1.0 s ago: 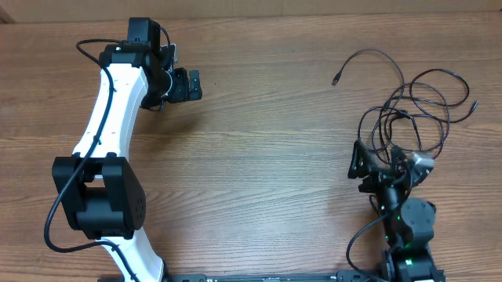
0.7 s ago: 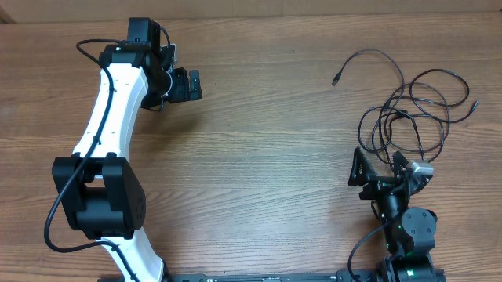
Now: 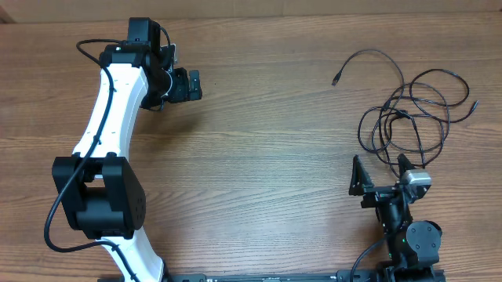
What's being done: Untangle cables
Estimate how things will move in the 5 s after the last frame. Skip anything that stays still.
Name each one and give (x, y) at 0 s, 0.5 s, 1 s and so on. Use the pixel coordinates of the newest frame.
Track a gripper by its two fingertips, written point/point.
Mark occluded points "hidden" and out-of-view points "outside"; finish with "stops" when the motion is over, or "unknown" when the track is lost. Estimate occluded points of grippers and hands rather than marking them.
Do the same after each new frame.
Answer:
robot's left gripper: (166, 101)/(201, 94) (166, 101)/(201, 94) (166, 101)/(201, 94) (167, 101)/(202, 94) (138, 72)/(185, 69) (110, 84)/(166, 86) (121, 102)/(173, 102) (155, 127)/(194, 124) (155, 128)/(194, 133) (156, 156)/(193, 158) (148, 163)/(189, 168)

